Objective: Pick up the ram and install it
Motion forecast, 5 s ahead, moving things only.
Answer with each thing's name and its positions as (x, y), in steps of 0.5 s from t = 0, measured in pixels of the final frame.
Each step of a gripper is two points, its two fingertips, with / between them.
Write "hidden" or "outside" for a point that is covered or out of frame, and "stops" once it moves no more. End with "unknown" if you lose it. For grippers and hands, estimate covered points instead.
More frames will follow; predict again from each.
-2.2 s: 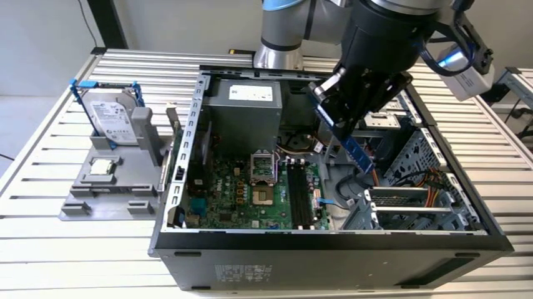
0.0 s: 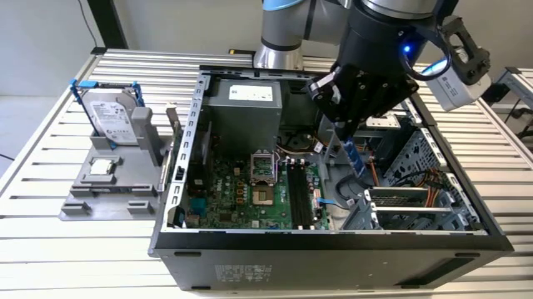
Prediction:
RAM stick: (345, 140) (340, 142) (336, 143) (334, 141) stops
gripper: (343, 136)/(343, 136) (339, 139)/(339, 139) (334, 137)/(334, 137) stops

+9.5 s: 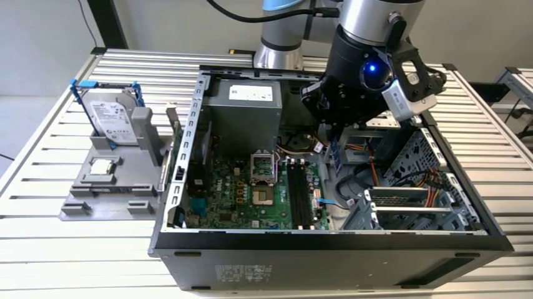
RAM stick: (334, 142) (332, 144) (331, 147) (328, 151) (326, 155) (324, 158) (323, 161) (322, 164) (320, 167) (319, 172) (317, 179)
gripper: (332, 138)/(332, 138) (331, 141)/(331, 141) (330, 144)/(330, 144) (327, 148)/(327, 148) (324, 151)/(324, 151) (321, 155)/(321, 155) (320, 158)/(320, 158) (319, 159)/(319, 159) (318, 163)/(318, 163) (318, 169)/(318, 169) (318, 177)/(318, 177)

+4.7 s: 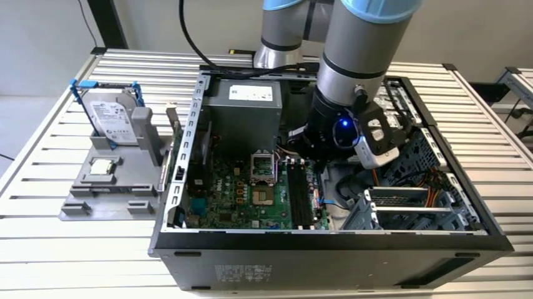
RAM stick: (318, 174) (316, 181) (315, 185) (314, 189) (313, 190) (312, 192) stops
gripper: (317, 172)/(317, 172) (317, 179)/(317, 179) (315, 182)/(315, 182) (314, 184)/(314, 184) (312, 186)/(312, 186) (311, 187)/(311, 187) stops

